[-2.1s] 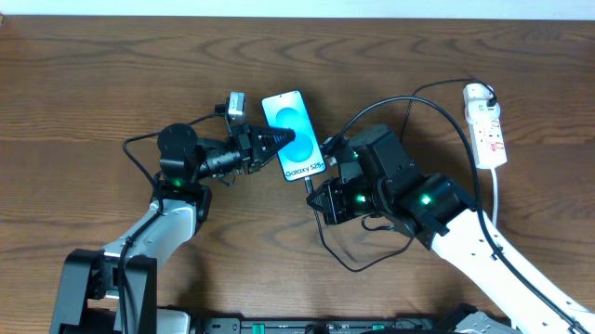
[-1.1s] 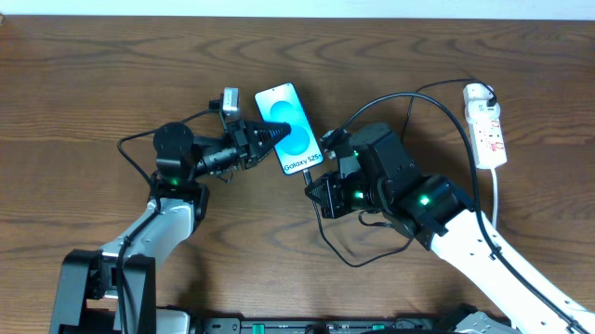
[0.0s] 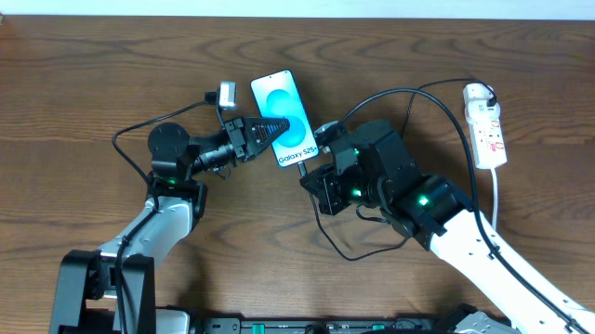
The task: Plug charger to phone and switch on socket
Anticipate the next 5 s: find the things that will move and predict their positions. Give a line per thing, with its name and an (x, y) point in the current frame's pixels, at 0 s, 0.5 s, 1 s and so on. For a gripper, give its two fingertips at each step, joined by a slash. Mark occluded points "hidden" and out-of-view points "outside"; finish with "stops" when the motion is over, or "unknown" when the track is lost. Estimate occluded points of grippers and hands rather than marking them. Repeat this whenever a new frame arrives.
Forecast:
blue-screen smartphone: (284, 118) (283, 115) (288, 120) (288, 120) (286, 117) (284, 113) (282, 109) (279, 105) (290, 106) (310, 107) (322, 100)
black charger cable: (392, 179) (393, 178) (395, 180) (396, 180) (396, 179) (396, 177) (396, 175) (396, 173) (400, 174) (406, 175) (407, 174)
robot's left gripper: (288, 123)/(288, 123) (289, 125)/(289, 125) (298, 137)/(298, 136) (295, 128)/(295, 128) (295, 128)/(295, 128) (295, 128)/(295, 128) (291, 125)/(292, 124) (293, 125)/(294, 124) (301, 115)/(301, 114) (321, 117)/(322, 116) (328, 120)/(328, 120)
robot's right gripper: (303, 179)/(303, 179) (303, 171)/(303, 171) (303, 177)/(314, 171) (319, 185)/(321, 185) (314, 176)/(316, 175) (313, 177)/(314, 177) (309, 168)/(309, 168) (302, 174)/(319, 164) (359, 151)/(397, 140) (383, 146)/(430, 139) (383, 146)/(431, 139)

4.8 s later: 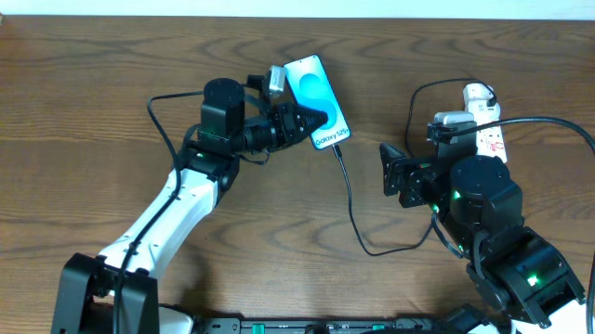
blue-screen smartphone: (317, 102) (328, 97) (334, 113) (339, 128) (343, 133) (346, 132) (345, 132) (343, 135) (341, 138) stops
black charger cable: (407, 174) (407, 173) (408, 179) (409, 185) stops
robot's left gripper: (325, 117)/(326, 116) (334, 111)/(335, 110) (339, 149)/(340, 148) (340, 150)/(341, 149) (342, 145)/(343, 145) (340, 146)/(341, 145) (347, 149)/(348, 149) (343, 150)/(344, 150) (342, 150)/(343, 150) (339, 151)/(343, 150) (336, 152)/(346, 149)
robot's right gripper: (383, 146)/(431, 139) (383, 146)/(432, 139) (380, 143)/(430, 137) (370, 133)/(422, 129) (365, 130)/(416, 129) (364, 130)/(416, 129) (365, 132)/(417, 131) (365, 134)/(417, 133) stops

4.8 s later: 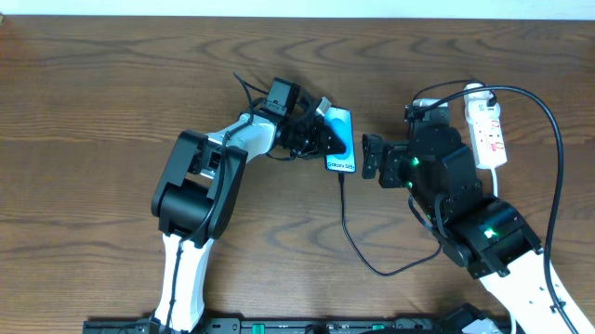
robot's left gripper: (337, 151)/(345, 150) (336, 152)/(350, 149) (334, 154)/(355, 147) (324, 154)/(351, 147) (312, 145)/(343, 140) (302, 139)/(335, 135) (231, 123)/(264, 110) (191, 112)/(228, 97) (153, 136)/(200, 121) (115, 174)/(173, 160) (103, 235)/(164, 219)
robot's right gripper: (366, 137)/(418, 136) (366, 138)/(418, 137) (368, 147)/(420, 146) (362, 155)/(412, 152) (355, 152)/(405, 149) (354, 150)/(403, 147) (354, 149)/(403, 146) (354, 149)/(403, 146) (356, 155)/(405, 152) (357, 160)/(406, 156) (358, 163)/(407, 159)

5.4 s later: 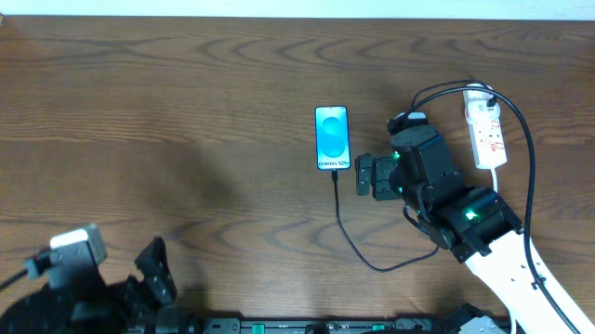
robot's left gripper: (99, 254)/(161, 238) (97, 300)/(159, 286) (98, 301)/(159, 287) (103, 313)/(164, 298) stops
robot's right gripper: (358, 161)/(407, 158) (370, 152)/(407, 152) (457, 157)/(457, 157) (513, 193)/(513, 193) (511, 195)/(511, 195) (506, 197)/(506, 197) (495, 184)/(495, 184) (510, 188)/(510, 188) (508, 167)/(508, 167) (506, 164)/(506, 164) (515, 157)/(515, 157)

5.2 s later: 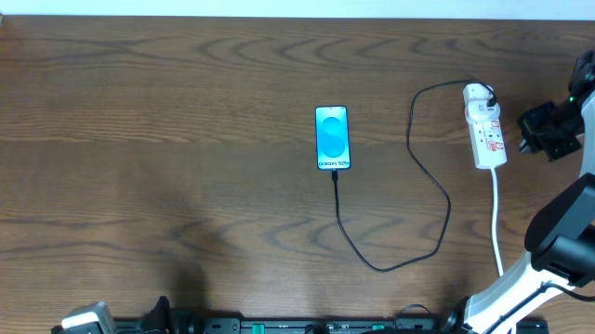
robot's right gripper: (523, 148)/(523, 148) (526, 139)/(526, 139) (509, 134)/(509, 134) (502, 123)/(502, 123) (498, 119)/(498, 119) (492, 123)/(492, 123) (540, 104)/(540, 104) outside (581, 109)/outside (497, 176)/(529, 179) (512, 224)/(551, 212)

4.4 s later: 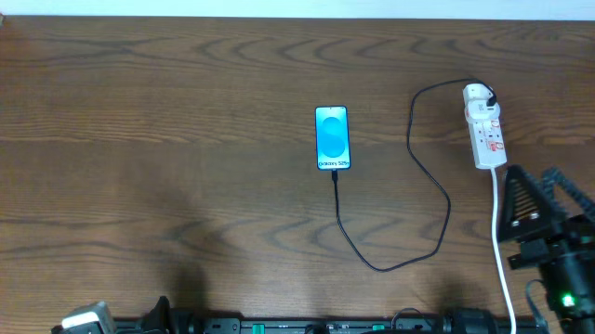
robot's right gripper: (516, 165)/(547, 168) (504, 206)/(541, 198) (525, 284)/(568, 260) outside/(582, 307) outside/(589, 304) (463, 248)/(547, 223) (431, 203)/(492, 183) (416, 195)/(470, 178) (418, 193)/(471, 177) (420, 196)/(471, 183) (419, 196)/(471, 183)

